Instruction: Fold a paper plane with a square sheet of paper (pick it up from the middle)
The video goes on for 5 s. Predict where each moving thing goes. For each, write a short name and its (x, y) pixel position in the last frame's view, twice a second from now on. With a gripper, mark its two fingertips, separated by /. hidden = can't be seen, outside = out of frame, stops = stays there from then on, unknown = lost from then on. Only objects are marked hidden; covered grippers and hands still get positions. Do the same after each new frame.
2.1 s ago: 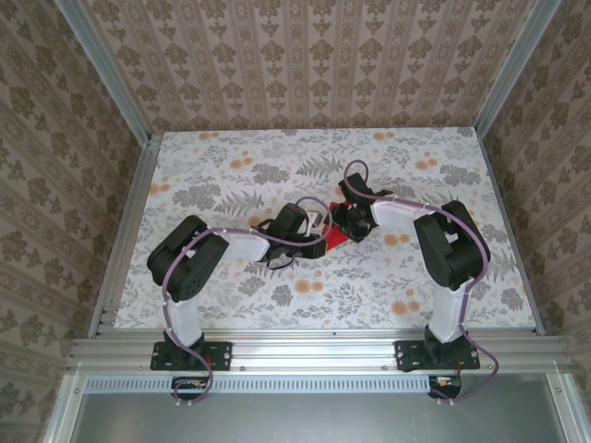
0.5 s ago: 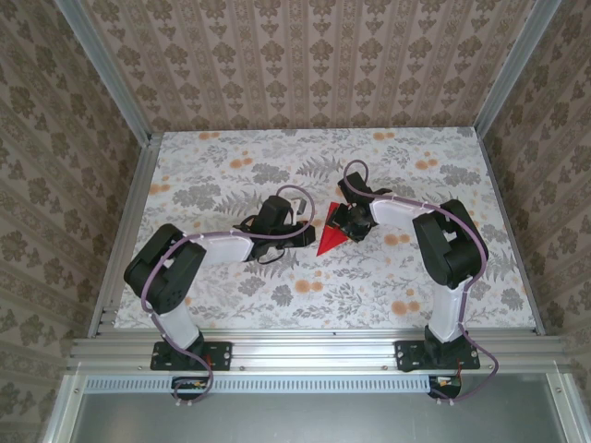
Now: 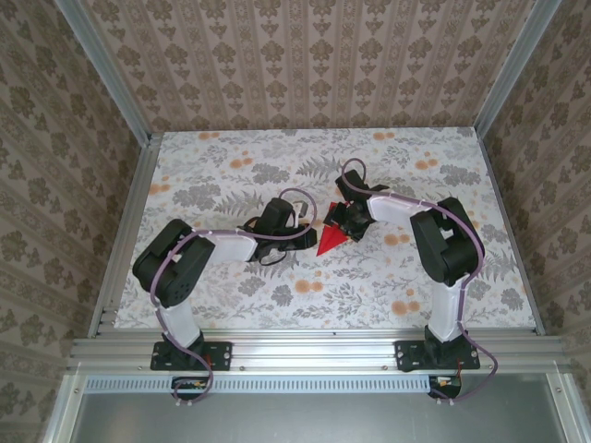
robot's right gripper: (332, 229)/(348, 239) (331, 229)/(349, 239) (332, 231)/(349, 239) (332, 230)/(349, 239) (332, 230)/(349, 239) (332, 230)/(349, 239) (332, 229)/(348, 239) (329, 223)/(349, 236) (334, 225)/(339, 228) (331, 232)/(332, 233) (333, 229)/(335, 230)

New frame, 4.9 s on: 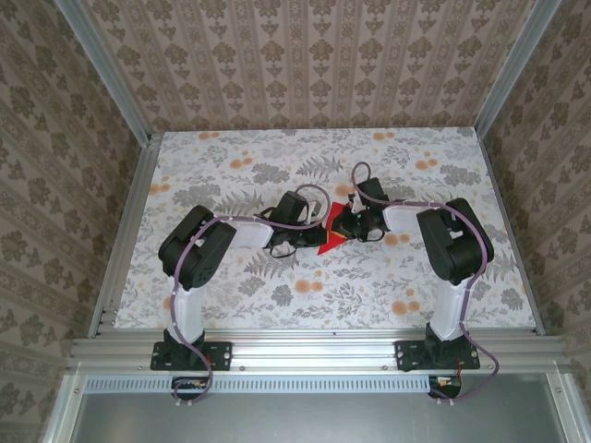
robot's left gripper: (325, 240)/(326, 240) (325, 240)/(326, 240) (325, 241)/(325, 241) (325, 241)/(325, 241) (325, 241)/(325, 241) (325, 242)/(325, 242) (325, 242)/(325, 242) (325, 242)/(325, 242) (327, 245)/(329, 245) (322, 249)/(323, 250) (319, 251)/(319, 251)
robot's right gripper: (333, 230)/(334, 231) (337, 222)/(339, 223) (340, 208)/(343, 210) (332, 223)/(334, 224) (341, 211)/(343, 212) (357, 188)/(359, 190) (337, 211)/(339, 212) (331, 228)/(332, 228) stops

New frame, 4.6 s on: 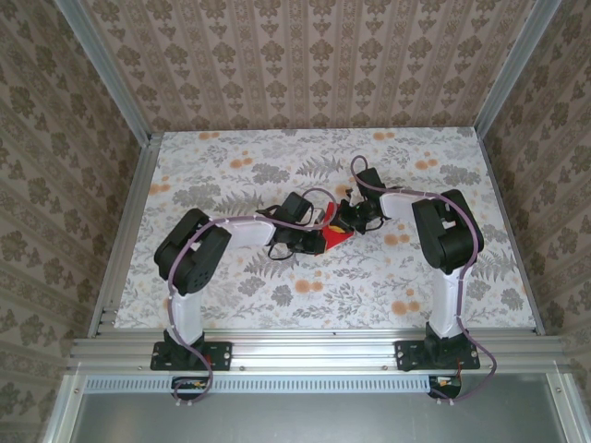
robot's left gripper: (321, 249)/(323, 250) (318, 251)/(318, 251) (309, 256)/(309, 256) (321, 240)/(321, 240) (321, 246)/(322, 246) (321, 247)/(321, 247) (321, 244)/(323, 244) (321, 243)/(321, 243) (318, 246)/(318, 246) stops

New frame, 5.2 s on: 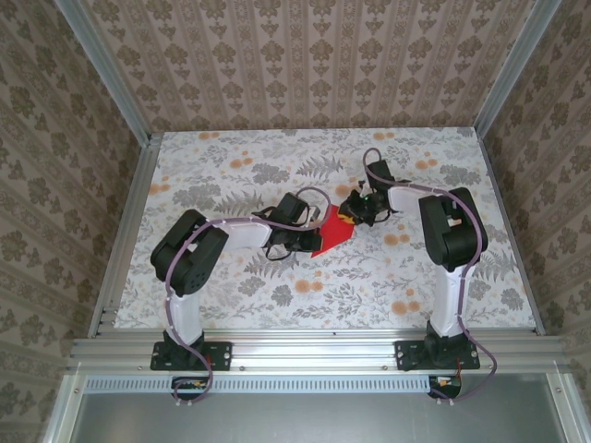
red folded paper: (335, 228) (333, 232) (331, 232) (331, 233) (331, 229) (335, 224) (350, 213) (340, 212) (322, 217) (322, 222) (321, 226)
robot's left gripper: (318, 247)/(319, 247) (313, 249)/(317, 249) (290, 227)/(309, 226) (276, 234)/(300, 232) (271, 237)/(297, 233) (249, 231)/(277, 222) (218, 227)/(243, 211) (205, 230)/(229, 212) (206, 239)/(230, 220) (209, 240)/(233, 221) (220, 244)/(244, 227)
robot's right gripper: (340, 215)/(343, 218) (353, 197)/(361, 203) (331, 221)/(340, 229) (328, 226)/(337, 233) (324, 219)/(328, 224) (330, 218)/(330, 218) (341, 207)/(341, 207) (332, 210)/(332, 210) (312, 229)/(320, 222) (300, 220)/(319, 215) (332, 231)/(350, 229)

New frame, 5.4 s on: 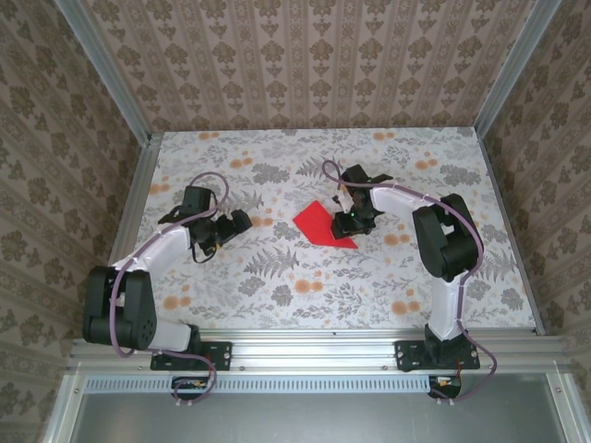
red folded paper: (321, 226) (312, 225) (306, 225) (306, 225) (308, 226) (310, 227) stops
robot's left gripper: (222, 243)/(247, 227) (226, 241)/(250, 225) (239, 244)/(263, 229) (245, 245)/(270, 230) (255, 246)/(276, 233) (280, 246)/(295, 237) (296, 244)/(303, 239) (298, 242)/(303, 239) (302, 240)/(303, 239) stops
robot's right gripper: (337, 237)/(348, 235) (327, 240)/(333, 241) (310, 239)/(318, 242) (300, 231)/(307, 232) (307, 235)/(314, 236) (312, 238)/(318, 240) (313, 238)/(318, 240) (313, 237)/(318, 239) (316, 229)/(320, 231) (315, 228)/(319, 230) (316, 236)/(319, 238)

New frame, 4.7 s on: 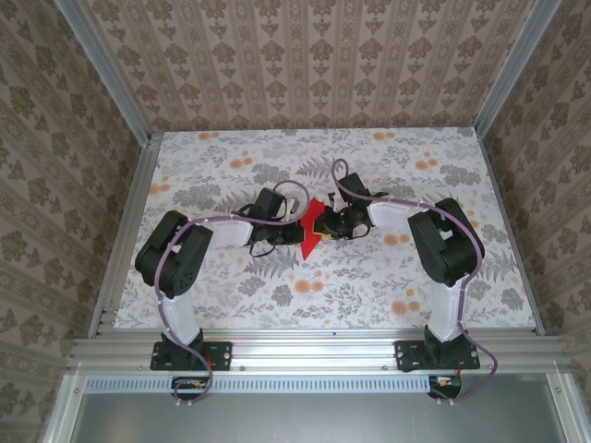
robot's left gripper: (303, 237)/(303, 237) (303, 239)/(308, 239) (305, 245)/(309, 244) (303, 249)/(303, 249) (299, 248)/(300, 248) (302, 248)/(302, 248) (301, 246)/(301, 246) (300, 245)/(300, 246) (300, 246)/(300, 246) (298, 245)/(303, 249) (284, 243)/(298, 245)
robot's right gripper: (314, 232)/(318, 234) (316, 236)/(319, 238) (316, 236)/(319, 238) (316, 236)/(319, 238) (314, 219)/(323, 226) (307, 211)/(318, 223) (306, 215)/(316, 227) (314, 224)/(322, 231) (311, 226)/(319, 234) (316, 227)/(317, 228) (311, 225)/(312, 226)

